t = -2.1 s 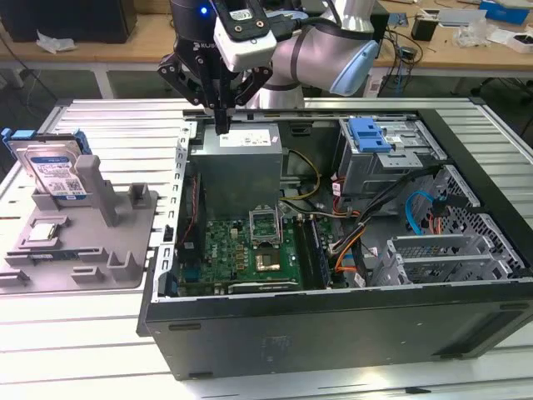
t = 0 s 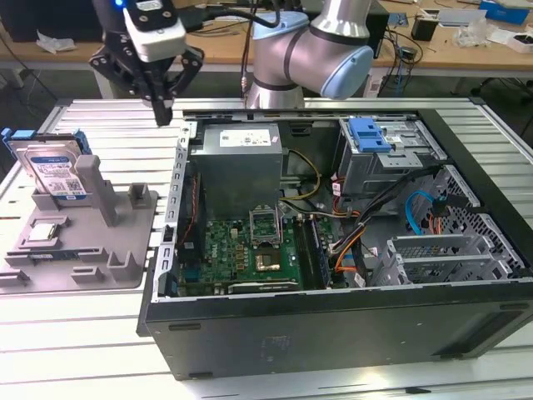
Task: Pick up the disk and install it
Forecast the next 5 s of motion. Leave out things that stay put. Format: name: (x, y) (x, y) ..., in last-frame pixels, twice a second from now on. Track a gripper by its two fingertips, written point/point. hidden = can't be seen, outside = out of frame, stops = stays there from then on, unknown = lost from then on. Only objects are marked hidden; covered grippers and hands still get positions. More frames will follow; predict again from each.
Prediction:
gripper: (174, 125)/(174, 125) (152, 121)/(152, 121) (130, 119)/(129, 119) (109, 117)/(109, 117) (87, 115)/(86, 115) (71, 112)/(70, 112) (50, 108)/(50, 108) (36, 105)/(36, 105) (20, 100)/(20, 100) stops

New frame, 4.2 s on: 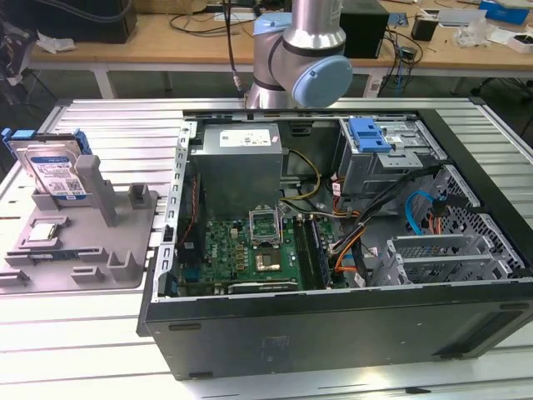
gripper: (20, 100)/(20, 100) (19, 100)/(19, 100) (19, 100)/(19, 100) (19, 100)/(19, 100) (19, 100)/(18, 100) (18, 100)/(18, 100) (22, 100)/(12, 101) (29, 98)/(4, 103) stops

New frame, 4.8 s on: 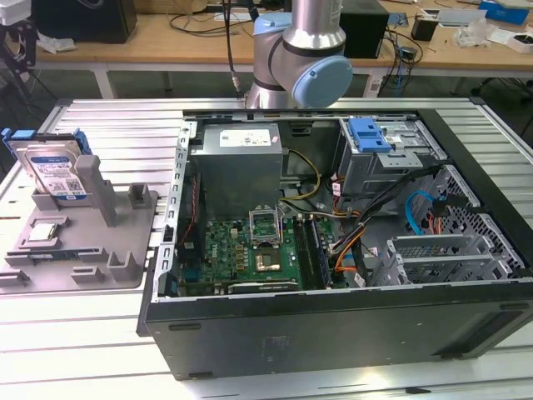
gripper: (27, 98)/(3, 107) (26, 98)/(3, 108) (25, 99)/(4, 109) (24, 99)/(4, 110) (22, 100)/(4, 111) (19, 102)/(1, 114) (17, 104)/(0, 115) (17, 104)/(2, 116) stops

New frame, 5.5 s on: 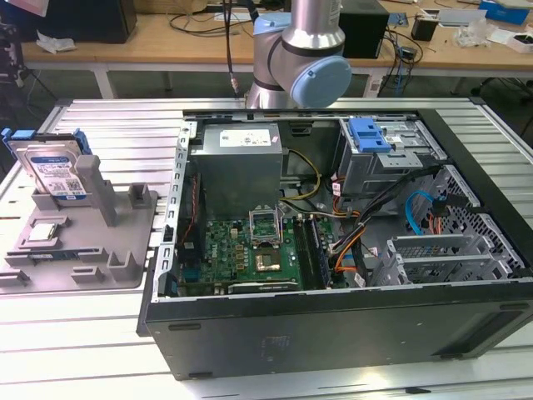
gripper: (20, 107)/(7, 119) (20, 109)/(9, 121) (21, 111)/(10, 123) (21, 112)/(11, 124) (22, 114)/(12, 126) (23, 116)/(12, 128) (23, 119)/(12, 131) (24, 121)/(13, 133) (26, 124)/(16, 136) stops

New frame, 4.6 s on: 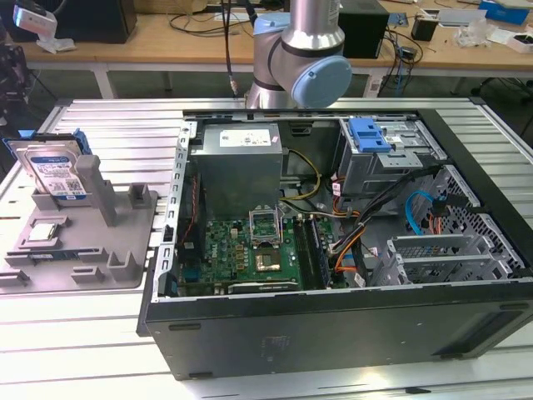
gripper: (26, 124)/(16, 137) (28, 124)/(16, 139) (29, 127)/(17, 142) (30, 130)/(19, 145) (32, 133)/(21, 148) (33, 135)/(22, 150) (33, 137)/(22, 152) (34, 138)/(23, 153) (34, 139)/(24, 154) (36, 142)/(25, 157) (36, 143)/(26, 158)

